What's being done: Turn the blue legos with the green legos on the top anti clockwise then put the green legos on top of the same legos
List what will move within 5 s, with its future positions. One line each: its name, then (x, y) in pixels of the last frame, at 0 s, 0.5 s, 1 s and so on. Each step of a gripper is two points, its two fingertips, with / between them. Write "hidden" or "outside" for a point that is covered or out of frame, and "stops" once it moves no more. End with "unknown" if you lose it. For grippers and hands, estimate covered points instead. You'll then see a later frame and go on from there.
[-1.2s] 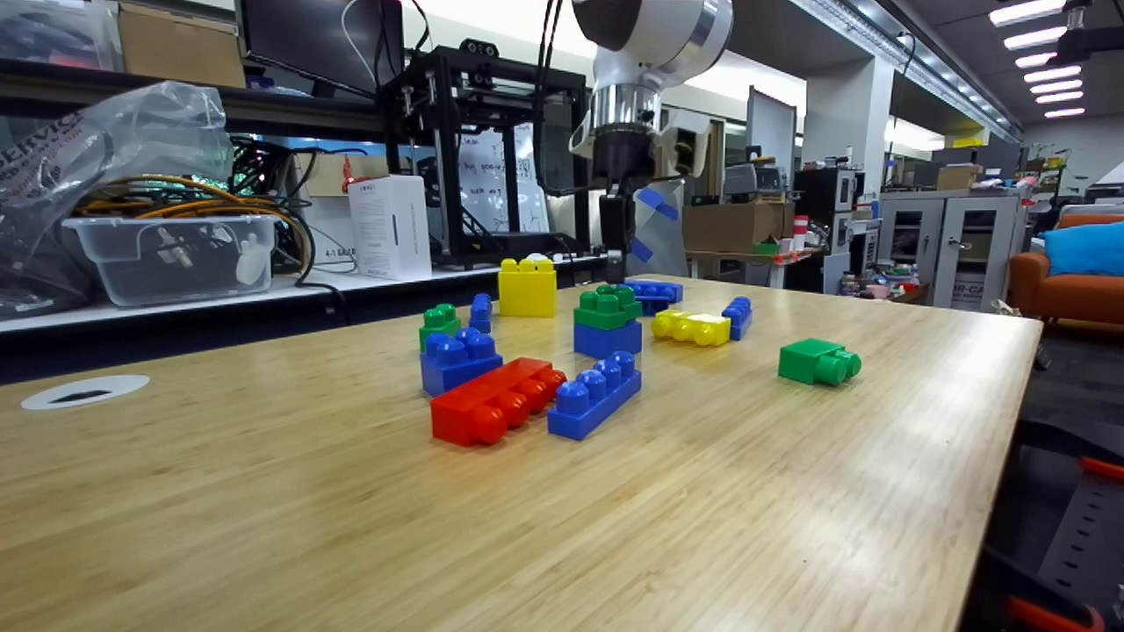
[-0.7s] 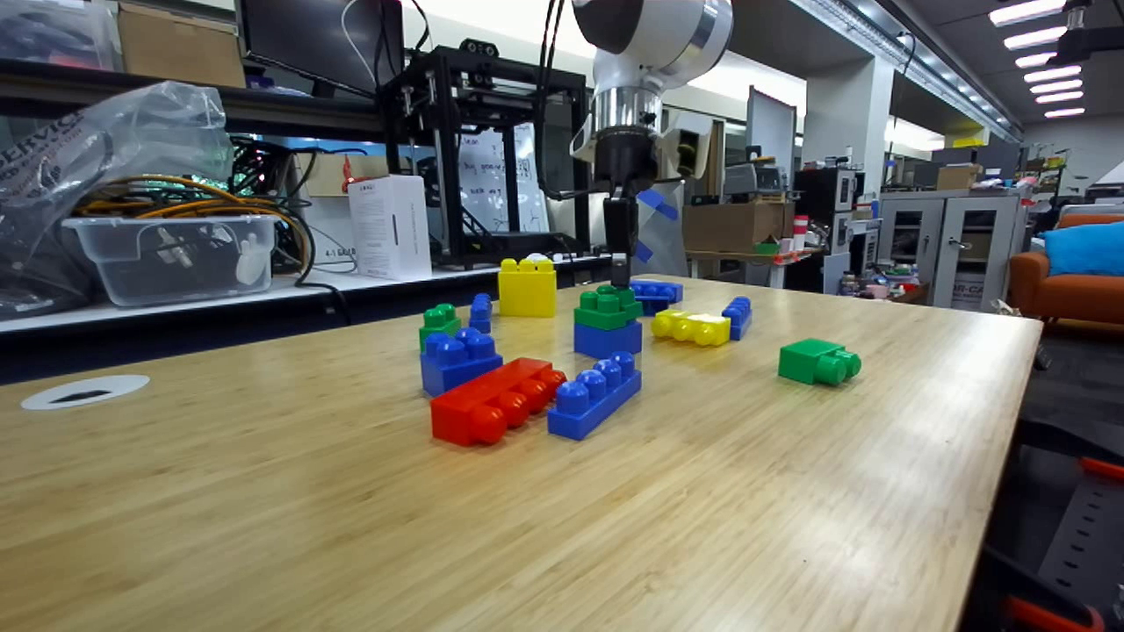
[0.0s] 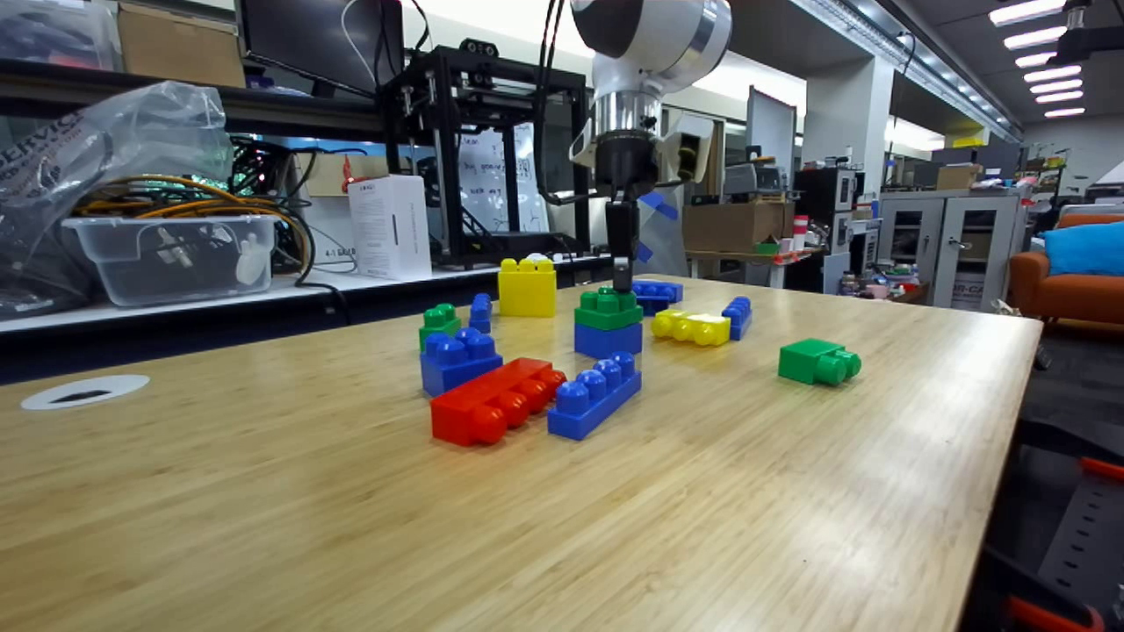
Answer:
gripper: (623, 292)/(623, 292) (624, 292)/(624, 292) (631, 286)/(631, 286) (625, 269)/(625, 269) (611, 261)/(611, 261) (610, 260)/(610, 260) (610, 260)/(610, 259) (608, 259)/(608, 259) (606, 264)/(605, 264) (603, 273)/(603, 273) (608, 288)/(608, 288)

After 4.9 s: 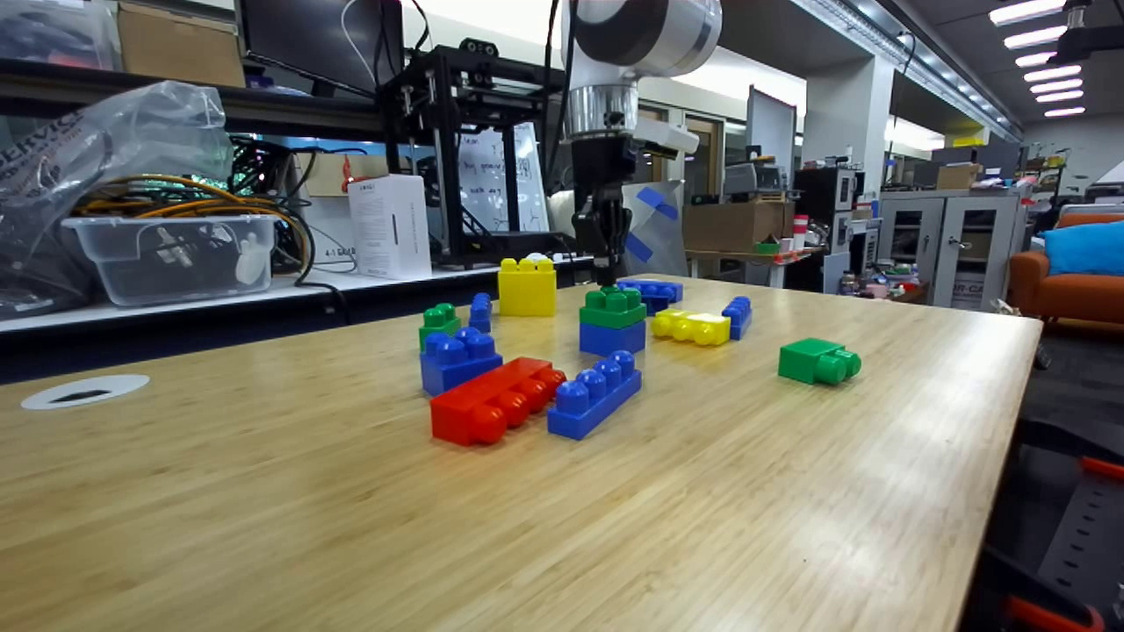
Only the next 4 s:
gripper: (607, 285)/(607, 285) (609, 288)/(609, 289) (610, 289)/(610, 289) (611, 288)/(611, 288) (610, 281)/(610, 281) (612, 241)/(612, 241) (634, 202)/(633, 203) (660, 181)/(643, 182) (684, 174)/(649, 177)

